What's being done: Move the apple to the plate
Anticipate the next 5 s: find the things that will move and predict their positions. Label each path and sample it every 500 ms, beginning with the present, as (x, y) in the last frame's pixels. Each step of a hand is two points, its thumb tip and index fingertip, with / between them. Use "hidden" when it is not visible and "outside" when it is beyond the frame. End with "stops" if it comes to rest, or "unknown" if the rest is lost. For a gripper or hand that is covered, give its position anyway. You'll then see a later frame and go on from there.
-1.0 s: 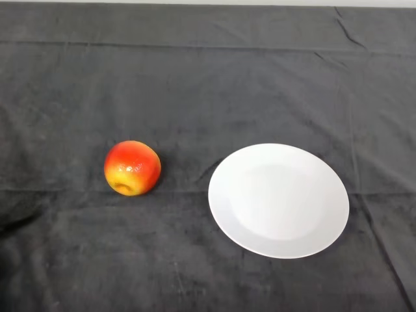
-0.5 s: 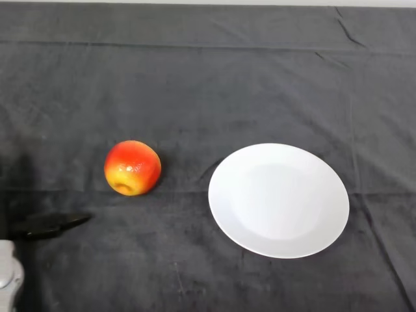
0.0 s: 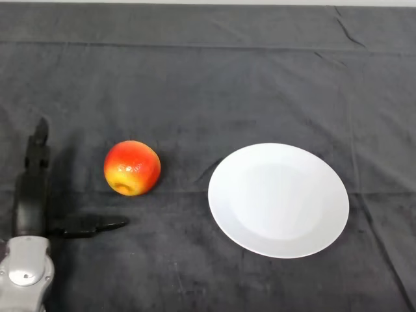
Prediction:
red and yellow apple: (133, 168) (133, 168) (133, 168) (136, 166) (137, 162) (142, 157) (186, 133) (231, 155) (255, 175) (277, 185) (262, 181)
black robot hand: (129, 221)/(44, 117) (152, 220)/(79, 115) (162, 220)/(98, 108) (163, 194)/(147, 131) (162, 189)/(150, 127) (166, 187)/(155, 122) (209, 167)/(203, 96) (246, 190)/(255, 120) (264, 212)/(286, 146) (274, 224)/(298, 131) (270, 225)/(282, 109)

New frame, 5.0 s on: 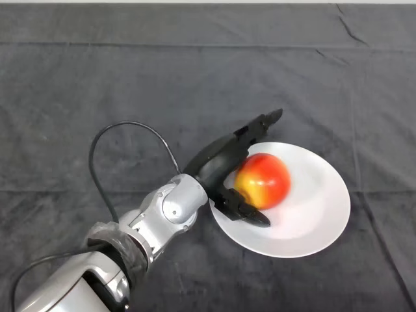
red and yellow apple: (262, 181) (252, 174) (276, 181) (296, 204) (281, 183) (272, 177) (266, 183) (274, 181) (266, 183) stops
black robot hand: (270, 225)/(282, 109) (246, 216)/(256, 100) (201, 193)/(194, 62) (146, 199)/(114, 68) (96, 196)/(29, 79) (63, 211)/(0, 104) (19, 204)/(0, 114) outside outside outside outside

